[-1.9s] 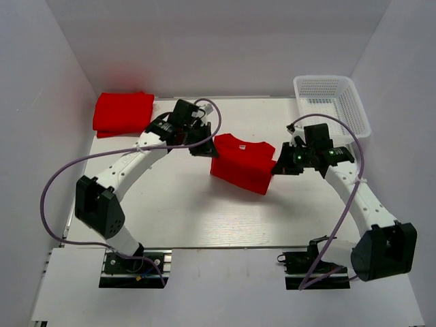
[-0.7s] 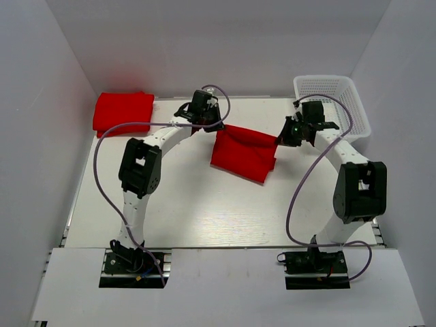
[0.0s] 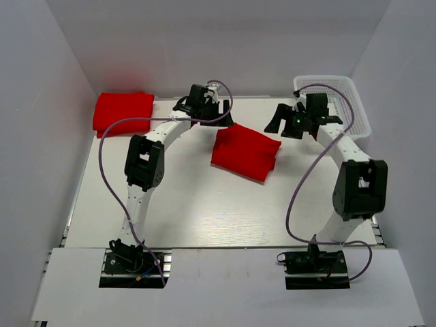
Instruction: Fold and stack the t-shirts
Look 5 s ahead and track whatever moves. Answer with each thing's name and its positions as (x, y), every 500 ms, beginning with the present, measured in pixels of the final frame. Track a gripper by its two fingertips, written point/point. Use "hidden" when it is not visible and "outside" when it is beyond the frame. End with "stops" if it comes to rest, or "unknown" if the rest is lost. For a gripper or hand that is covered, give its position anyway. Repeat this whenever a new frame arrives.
red t-shirt: (245, 152) (245, 152) (246, 152) (243, 152) (220, 129) (170, 108) (146, 96) (130, 97) (123, 104) (121, 111) (120, 115)
robot's left gripper: (217, 124)/(233, 125) (216, 140)/(231, 144) (225, 146)/(231, 147) (230, 148)/(230, 148) (212, 116)/(212, 116) (169, 96)/(169, 96) (142, 85)/(142, 85) (123, 80)/(123, 80) (113, 86)/(113, 86) (102, 103)/(102, 103) (84, 106)/(103, 102)
robot's right gripper: (265, 130)/(281, 134) (268, 130)/(284, 133) (271, 143)/(287, 145) (281, 153)/(300, 155) (283, 146)/(302, 150) (282, 137)/(301, 142) (281, 132)/(299, 138) (279, 132)/(297, 138) (276, 130)/(293, 136) (272, 127)/(288, 133) (269, 125)/(286, 131)

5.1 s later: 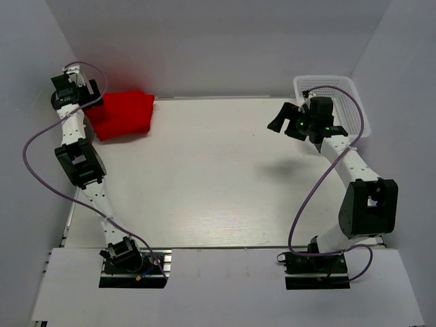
robot's left gripper: (84, 104)/(103, 100) (85, 103)/(103, 97) (101, 114)/(105, 112) (107, 106)/(107, 106) (114, 90)/(114, 90) (106, 92)/(106, 92) (91, 104)/(107, 94) (87, 111)/(103, 99) (91, 121)/(105, 108) (102, 114)/(102, 114) (109, 106)/(110, 106)
robot's right gripper: (269, 126)/(285, 132) (267, 128)/(284, 133) (268, 125)/(284, 130) (266, 125)/(283, 129) (265, 125)/(282, 130) (265, 125)/(281, 130) (265, 126)/(282, 131) (264, 132)/(280, 136) stops

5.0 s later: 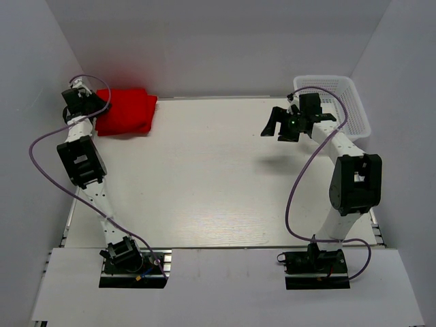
robot's left gripper: (110, 105)/(111, 105) (110, 91)/(111, 91) (94, 105)/(109, 96) (85, 105)/(101, 94) (98, 95)/(115, 86) (97, 116)/(112, 104) (98, 122)/(112, 110) (90, 110)/(106, 98) (99, 107)/(115, 96) (103, 116)/(118, 105) (118, 101)/(136, 93)

